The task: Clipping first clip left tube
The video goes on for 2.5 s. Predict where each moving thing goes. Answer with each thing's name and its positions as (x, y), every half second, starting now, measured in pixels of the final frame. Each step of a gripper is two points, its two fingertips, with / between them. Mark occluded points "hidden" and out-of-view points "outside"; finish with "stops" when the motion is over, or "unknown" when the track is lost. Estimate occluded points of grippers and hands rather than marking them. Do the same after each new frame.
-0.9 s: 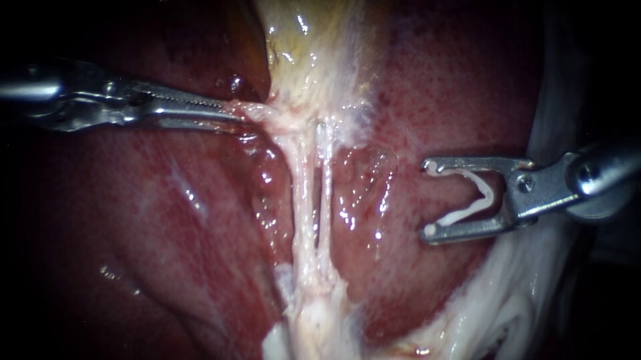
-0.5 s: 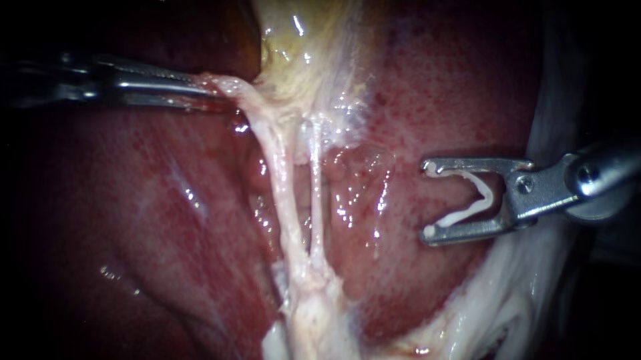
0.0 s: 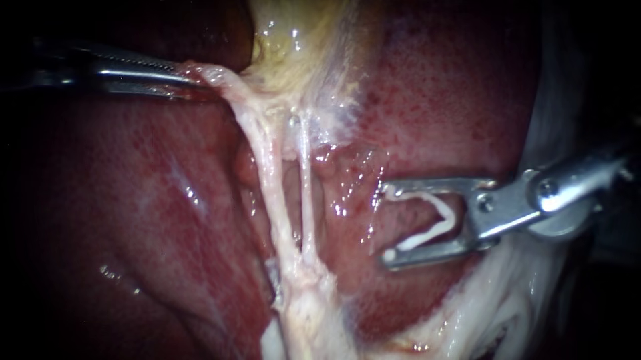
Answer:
white surgical clip: (422, 220) (366, 231) (334, 238) (311, 256) (285, 270) (276, 283)
pale thick tissue tube: (269, 175) (269, 175) (270, 175) (271, 178) (269, 181) (265, 188)
right gripper: (382, 188)/(382, 261) (328, 204)/(324, 267) (301, 214)/(294, 272) (279, 234)/(273, 291) (250, 247)/(248, 304) (240, 260)/(238, 318)

